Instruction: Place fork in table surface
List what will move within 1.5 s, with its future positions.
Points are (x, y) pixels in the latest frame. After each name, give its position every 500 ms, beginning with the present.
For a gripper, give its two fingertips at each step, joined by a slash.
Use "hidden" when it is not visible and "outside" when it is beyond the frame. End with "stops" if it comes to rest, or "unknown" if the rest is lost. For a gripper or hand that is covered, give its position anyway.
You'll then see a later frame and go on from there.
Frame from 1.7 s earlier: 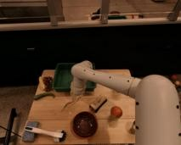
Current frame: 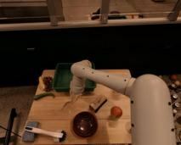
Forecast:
robot's right gripper: (73, 102)/(72, 101) (73, 101)/(72, 100) (73, 101)/(72, 100) (76, 104)/(68, 97)

